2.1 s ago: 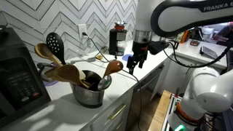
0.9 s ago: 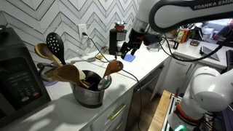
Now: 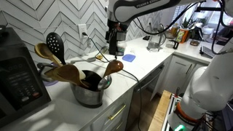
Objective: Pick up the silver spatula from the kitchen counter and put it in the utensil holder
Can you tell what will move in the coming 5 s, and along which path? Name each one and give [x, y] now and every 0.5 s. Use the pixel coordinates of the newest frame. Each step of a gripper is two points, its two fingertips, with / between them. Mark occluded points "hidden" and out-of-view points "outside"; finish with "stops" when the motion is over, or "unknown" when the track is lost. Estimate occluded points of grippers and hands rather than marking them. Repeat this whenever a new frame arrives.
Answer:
gripper: [113, 36]/[108, 43] [112, 35]/[107, 42] [99, 37]/[98, 45] [85, 41]/[88, 49] [85, 41]/[87, 48] [83, 42]/[86, 49] [82, 50]/[85, 57] [83, 55]/[87, 61] [83, 58]/[87, 63] [85, 59]/[88, 64] [85, 62]/[88, 67]

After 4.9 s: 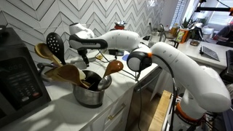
gripper: [85, 61]/[88, 66] [84, 60]/[86, 65] [87, 57]/[90, 62] [88, 55]/[93, 60] [88, 56]/[94, 60] [85, 56]/[90, 61] [83, 57]/[88, 62] [83, 59]/[88, 64] [82, 62]/[86, 67] [77, 59]/[82, 65] [76, 54]/[82, 59]

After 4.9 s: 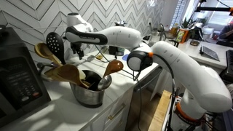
silver spatula: [84, 61] [84, 61] [84, 61] [85, 62] [86, 63] [87, 64] [87, 64] [87, 64] [87, 64] [86, 63] [79, 57]
gripper: [75, 54]/[81, 59] [78, 55]/[84, 60] [85, 60]/[90, 63] [84, 60]/[89, 63] [85, 61]/[89, 64] [85, 61]/[90, 64] [84, 60]/[92, 62] [84, 62]/[92, 63] [86, 63]/[89, 63] [87, 63]/[88, 63] [76, 58]/[78, 58]

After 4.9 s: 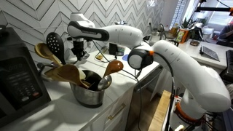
silver spatula: [80, 60] [75, 48] [68, 35] [75, 30] [83, 26] [89, 22] [93, 24] [101, 11] [99, 8] stops
gripper: [79, 60]/[81, 60] [73, 48]/[74, 49] [63, 35]/[64, 36] [66, 34]/[67, 35] [82, 25]/[83, 26] [88, 22]/[89, 23] [92, 24]/[93, 25] [103, 9]/[105, 10] [100, 6]/[102, 6] [100, 8]/[102, 8] [100, 8]/[102, 8]

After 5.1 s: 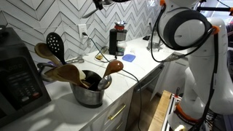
silver spatula: [98, 8] [100, 12] [104, 23] [107, 28] [113, 44] [110, 47] [104, 43] [98, 42] [93, 46] [89, 47] [87, 45]
gripper: [100, 8]/[102, 8] [102, 9]/[104, 9] [104, 23]/[106, 23] [106, 30]/[109, 30] [113, 42]/[115, 42] [111, 39]/[113, 40] [105, 36]/[107, 36] [97, 45]/[99, 45] [92, 47]/[94, 47] [89, 48]/[91, 48] [83, 44]/[86, 43]

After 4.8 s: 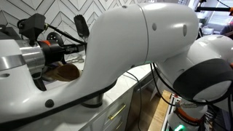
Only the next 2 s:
gripper: [85, 45]/[87, 44] [79, 42]/[87, 41] [78, 33]/[91, 32] [96, 11]/[110, 12] outside/[124, 3]

